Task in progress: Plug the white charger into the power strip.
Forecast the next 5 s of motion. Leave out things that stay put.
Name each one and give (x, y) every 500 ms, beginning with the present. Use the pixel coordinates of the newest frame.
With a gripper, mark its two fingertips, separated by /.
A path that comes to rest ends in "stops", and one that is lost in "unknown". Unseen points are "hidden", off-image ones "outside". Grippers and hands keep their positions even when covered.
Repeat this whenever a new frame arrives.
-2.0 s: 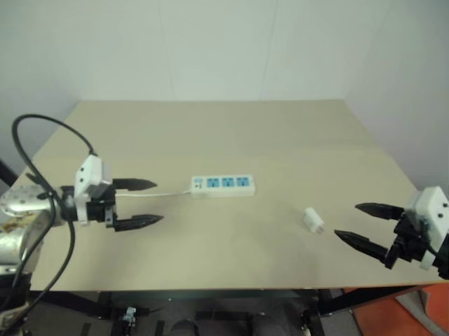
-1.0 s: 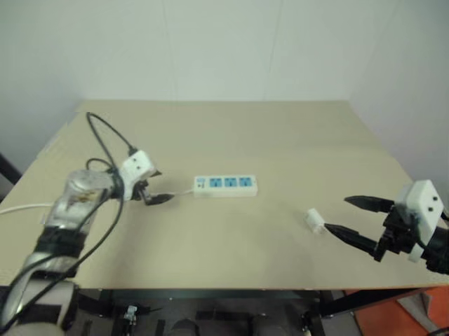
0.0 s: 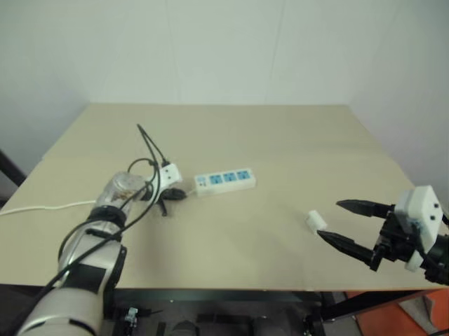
white power strip with blue sockets: (224, 181) (223, 215) (223, 218) (224, 218) (225, 215) (225, 215) (226, 216) (235, 229) (243, 237) stops
left gripper: (184, 192)/(187, 196) (177, 228)/(179, 232) (180, 216)/(182, 244) (199, 202)/(207, 228) (207, 203)/(213, 228) (208, 205)/(215, 230) (207, 207)/(214, 230) (217, 215)/(220, 241) (226, 220)/(226, 247) stops
right gripper: (335, 203)/(316, 231) (335, 205)/(316, 234) (330, 203)/(311, 231) (327, 198)/(308, 226) (324, 195)/(304, 223) (321, 195)/(302, 223) (318, 192)/(299, 221) (321, 179)/(301, 203) (324, 170)/(307, 182) (313, 192)/(308, 198) (306, 208)/(300, 216)

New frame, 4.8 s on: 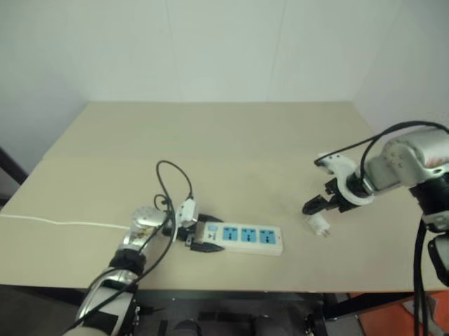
white power strip with blue sockets: (242, 238) (241, 239) (242, 239) (242, 240) (241, 237) (241, 230) (240, 223) stops
white charger: (318, 223) (316, 223) (315, 223) (313, 222) (312, 202) (303, 180) (274, 169) (241, 183) (230, 199) (223, 208) (222, 209)
left gripper: (224, 222)/(224, 249) (223, 224)/(224, 251) (223, 224)/(225, 251) (222, 225)/(225, 253) (222, 222)/(225, 248) (222, 216)/(225, 241) (221, 209)/(225, 234) (220, 209)/(224, 234) stops
right gripper: (306, 205)/(302, 211) (307, 212)/(296, 223) (305, 213)/(294, 225) (304, 214)/(292, 227) (305, 191)/(296, 203) (296, 170)/(290, 177) (267, 161)/(262, 165) (235, 172)/(230, 180) (224, 190)/(220, 199) (218, 199)/(214, 209) (217, 200)/(212, 210)

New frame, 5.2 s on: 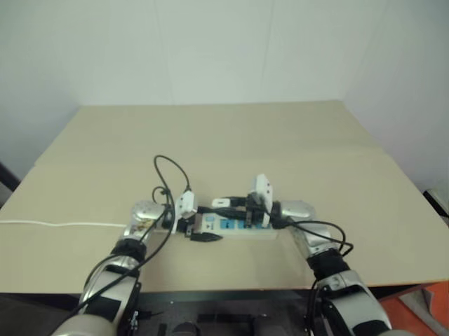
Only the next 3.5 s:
white charger: (222, 209) (226, 213) (234, 215) (230, 216) (227, 216) (227, 215) stops
left gripper: (218, 211)/(223, 237) (221, 213)/(225, 239) (224, 214)/(228, 240) (221, 213)/(225, 240) (219, 214)/(223, 240) (218, 214)/(222, 241) (209, 199)/(205, 228) (168, 193)/(173, 223)
right gripper: (217, 200)/(212, 210) (221, 204)/(217, 214) (229, 207)/(224, 218) (225, 207)/(222, 219) (223, 207)/(219, 219) (227, 207)/(222, 232) (265, 179)/(258, 204) (348, 223)/(335, 255)

